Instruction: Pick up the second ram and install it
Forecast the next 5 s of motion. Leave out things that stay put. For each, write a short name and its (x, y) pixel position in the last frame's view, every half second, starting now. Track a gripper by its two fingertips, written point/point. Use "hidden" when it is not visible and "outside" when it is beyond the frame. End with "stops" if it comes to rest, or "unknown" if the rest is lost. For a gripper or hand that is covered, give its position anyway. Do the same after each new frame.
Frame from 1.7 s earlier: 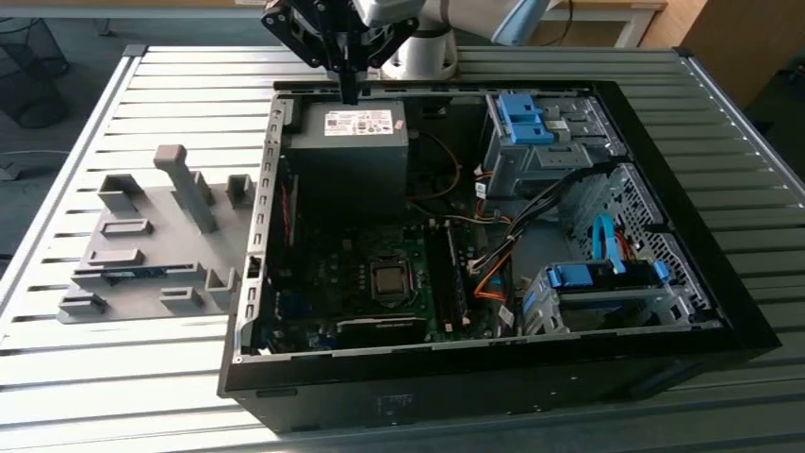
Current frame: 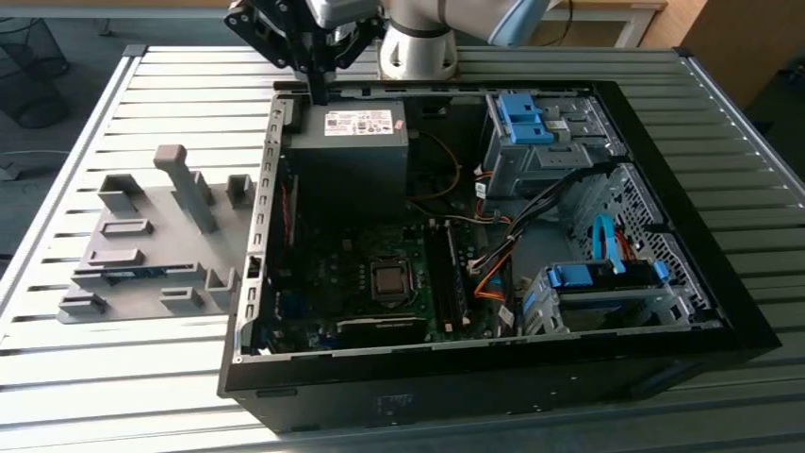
gripper: (322, 106)/(322, 106) (310, 106)/(309, 106) (297, 107)/(296, 107) (284, 107)/(284, 107) (272, 107)/(272, 107) (262, 107)/(261, 107) (250, 107)/(249, 107) (231, 108)/(230, 108) (210, 109)/(209, 109) (193, 115)/(192, 115) (168, 119)/(168, 119)

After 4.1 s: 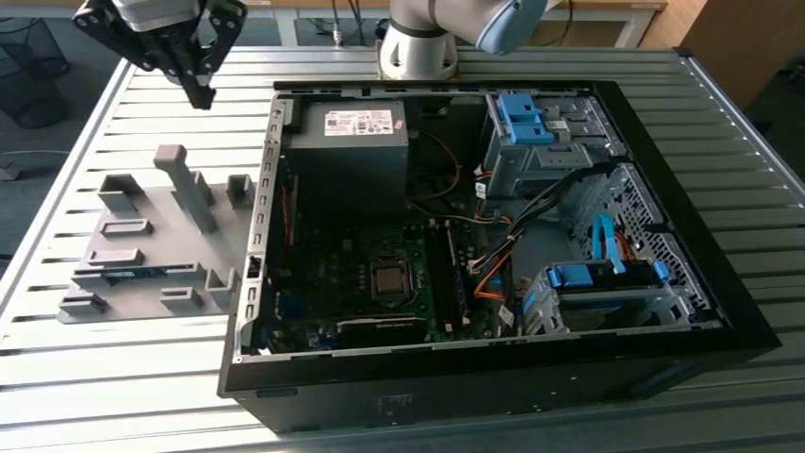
gripper: (206, 110)/(206, 110) (189, 117)/(188, 117) (163, 119)/(163, 119) (138, 120)/(137, 120) (113, 121)/(113, 121) stops

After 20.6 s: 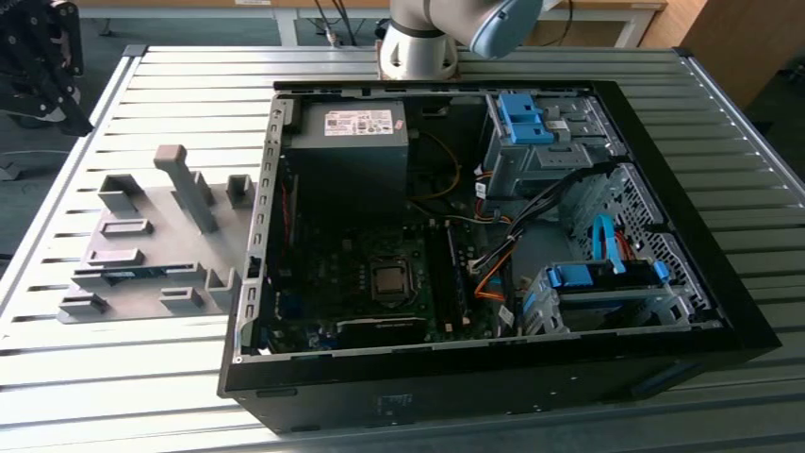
gripper: (82, 138)/(82, 139) (81, 144)/(80, 144) (82, 147)/(81, 147) (82, 148)/(82, 149) (81, 149)/(81, 149) (81, 149)/(81, 149) (81, 149)/(81, 150) (79, 156)/(79, 156) (80, 164)/(79, 165) (86, 164)/(79, 179) (90, 161)/(78, 189)

